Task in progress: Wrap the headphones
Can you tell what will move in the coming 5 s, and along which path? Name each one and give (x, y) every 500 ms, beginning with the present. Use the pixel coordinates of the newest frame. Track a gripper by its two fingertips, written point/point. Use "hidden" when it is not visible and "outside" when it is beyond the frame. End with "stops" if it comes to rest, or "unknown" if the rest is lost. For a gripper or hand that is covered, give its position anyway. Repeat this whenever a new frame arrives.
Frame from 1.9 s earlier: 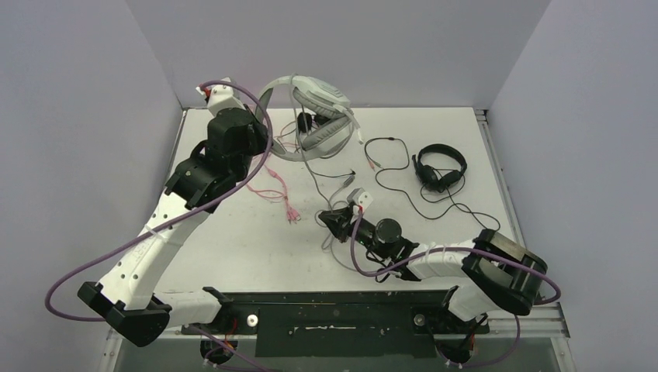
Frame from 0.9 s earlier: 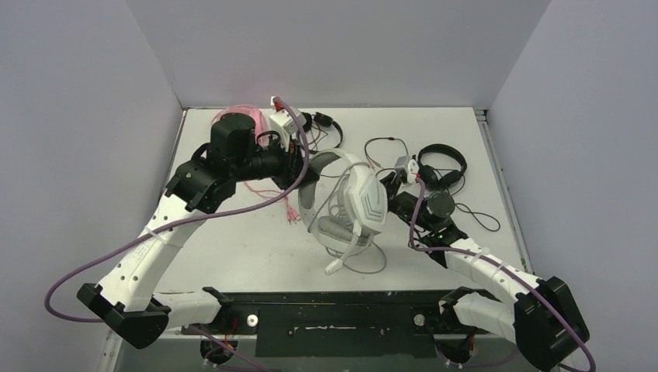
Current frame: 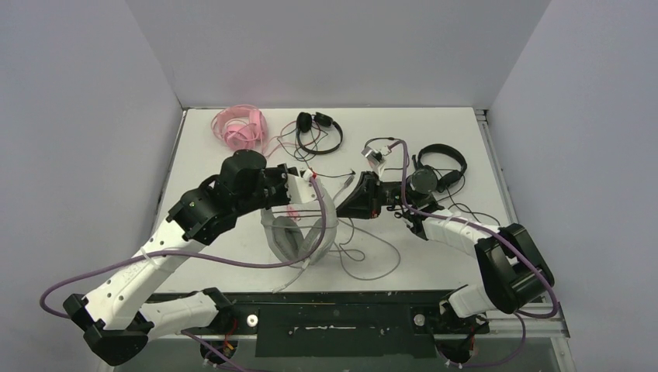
white headphones with grey cable: (299, 221) (298, 217) (292, 206) (294, 196) (316, 182) (303, 139) (309, 122) (307, 123) (304, 123) (296, 113) (289, 102)
robot's left gripper: (291, 177)/(292, 180) (289, 162)/(289, 165) (280, 151)/(281, 154) (276, 144)/(278, 147) (277, 142)/(280, 144) (263, 139)/(266, 138) (276, 131)/(279, 130) (274, 136)/(276, 135) (271, 133)/(274, 132) (254, 121)/(257, 120) (251, 105)/(254, 104)
robot's right gripper: (335, 212)/(335, 211) (333, 213)/(333, 212) (331, 215)/(330, 214) (327, 205)/(326, 204) (345, 205)/(356, 194) (355, 204)/(376, 189) (326, 229)/(344, 207) (307, 234)/(324, 211) (311, 235)/(315, 231) (330, 225)/(331, 223) (328, 234)/(329, 232)

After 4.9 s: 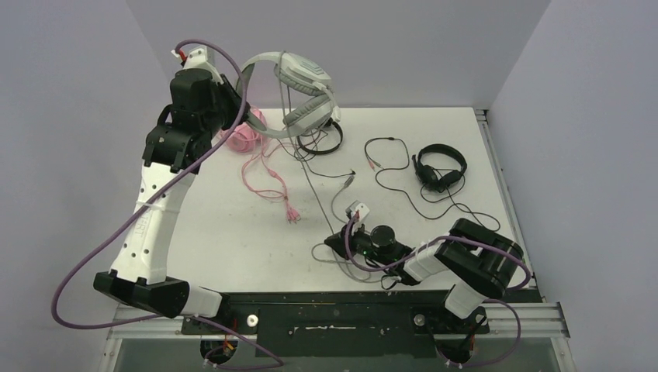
white headphones with grey cable: (288, 95) (295, 132) (301, 170) (306, 203) (309, 182) (312, 170) (312, 158) (308, 139) (309, 126) (312, 119) (310, 105)
robot's left gripper: (244, 105)/(248, 104) (276, 135)/(278, 135) (295, 174)/(297, 176) (275, 165)/(277, 167) (265, 151)/(268, 153) (264, 151)/(268, 152) (259, 149)/(263, 149) (258, 142)/(261, 141) (259, 129)/(262, 127) (263, 126)/(267, 125) (264, 115)/(268, 114)
robot's right gripper: (325, 239)/(327, 237) (352, 185)/(353, 185) (371, 134)/(373, 134) (359, 163)/(360, 163) (335, 180)/(336, 180) (323, 185)/(324, 185) (309, 204)/(313, 203) (308, 218)/(312, 215) (314, 239)/(324, 231) (324, 227)/(348, 205) (317, 208)/(338, 189)

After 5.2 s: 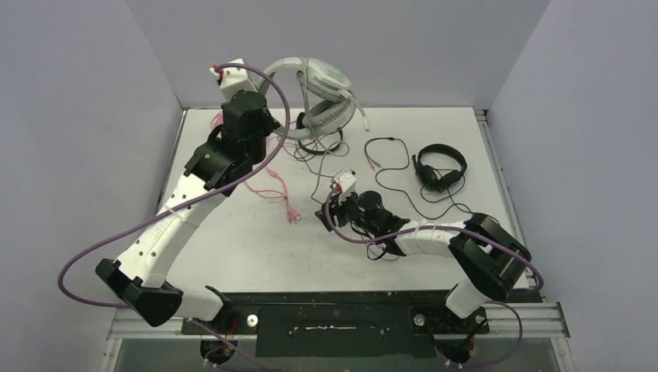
white headphones with grey cable: (307, 99) (288, 75) (268, 67) (277, 83) (309, 143) (333, 202) (317, 204) (314, 191) (324, 156) (322, 133) (317, 126)
robot's left gripper: (260, 108)/(264, 106) (248, 93)/(251, 92) (231, 87)/(233, 85) (257, 100)/(259, 98) (289, 142)/(291, 142) (304, 183)/(307, 185) (285, 177)/(287, 180) (280, 165)/(283, 166) (284, 153)/(287, 153) (277, 144)/(280, 142) (276, 140)/(279, 139)
robot's right gripper: (316, 211)/(330, 198) (329, 234)/(331, 233) (348, 224)/(350, 223) (367, 200)/(368, 200) (397, 175)/(398, 175) (401, 156)/(402, 157) (385, 152)/(386, 152) (359, 163)/(360, 163) (330, 184)/(331, 184) (316, 204)/(319, 203) (322, 218)/(332, 213)

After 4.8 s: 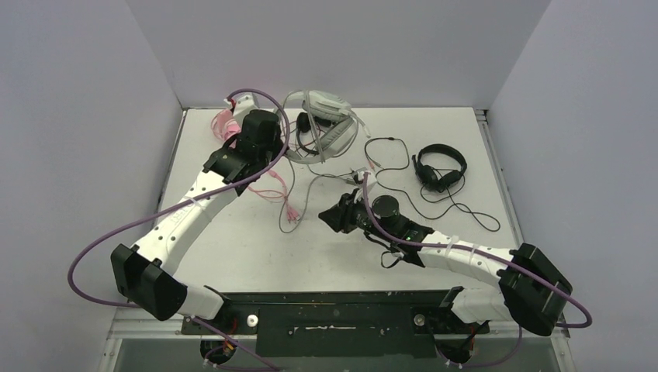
white headphones with grey cable: (318, 126) (316, 124) (315, 123) (312, 121) (300, 117) (303, 121) (299, 118) (323, 152) (323, 205) (312, 207) (300, 206)
robot's left gripper: (277, 143)/(280, 141) (275, 139)/(278, 138) (273, 136)/(277, 134) (272, 136)/(275, 135) (258, 132)/(261, 131) (261, 133)/(264, 131) (266, 132)/(268, 131) (290, 147)/(292, 147) (303, 171)/(305, 174) (296, 158)/(297, 161) (292, 154)/(293, 158)
robot's right gripper: (320, 214)/(325, 211) (311, 220)/(328, 208) (280, 227)/(297, 207) (273, 209)/(277, 205) (302, 213)/(303, 211) (315, 233)/(317, 231) (323, 213)/(325, 212) (344, 196)/(345, 195) (343, 203)/(343, 202) (337, 219)/(337, 218) (333, 222)/(333, 220)

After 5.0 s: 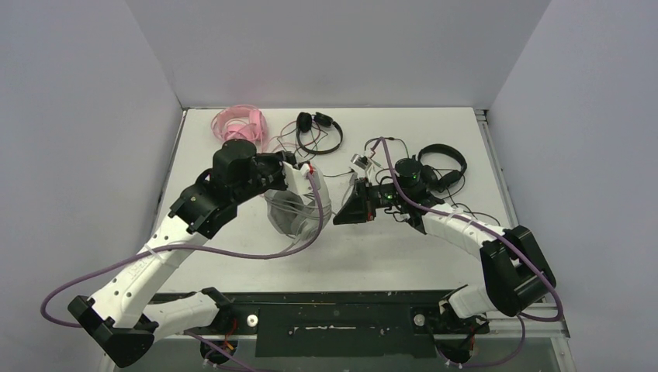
white headphones with grey cable: (299, 206) (300, 207) (302, 203) (306, 197) (313, 190) (318, 163) (317, 136) (316, 132) (314, 132) (308, 123) (302, 112)
robot's left gripper: (291, 154)/(292, 157) (291, 156)/(292, 160) (288, 156)/(289, 159) (287, 151)/(288, 154) (290, 155)/(292, 158) (281, 141)/(284, 142) (272, 127)/(276, 127) (274, 137)/(277, 137) (272, 141)/(276, 140) (267, 142)/(270, 141) (261, 123)/(265, 122)
robot's right gripper: (333, 222)/(333, 221) (336, 210)/(336, 210) (336, 204)/(335, 205) (324, 200)/(324, 200) (349, 193)/(352, 189) (367, 195)/(380, 188) (346, 234)/(366, 217) (308, 245)/(327, 221) (302, 237)/(320, 217) (314, 231)/(316, 229) (345, 226)/(347, 224)

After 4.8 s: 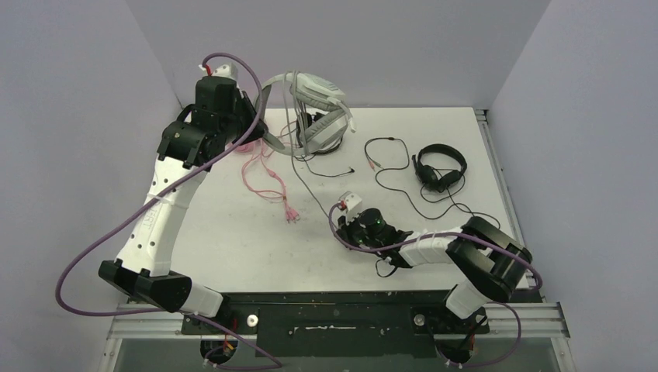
white headphones with grey cable: (302, 114) (302, 108) (307, 114) (327, 164) (324, 196) (315, 193) (334, 174) (331, 162) (328, 145) (325, 127) (326, 119)
robot's left gripper: (263, 128)/(266, 127) (251, 120)/(254, 118) (274, 124)/(276, 122) (300, 166)/(303, 167) (286, 173)/(288, 175) (277, 169)/(279, 171) (294, 161)/(297, 162) (293, 166)/(296, 165) (288, 158)/(291, 157) (277, 140)/(280, 138) (282, 139)/(286, 137)
robot's right gripper: (335, 232)/(337, 231) (351, 228)/(353, 227) (363, 195)/(365, 194) (388, 145)/(389, 145) (387, 138)/(388, 138) (366, 156)/(367, 155) (341, 172)/(342, 172) (333, 175)/(334, 175) (321, 192)/(329, 191) (338, 215)/(357, 203) (333, 227)/(352, 212)

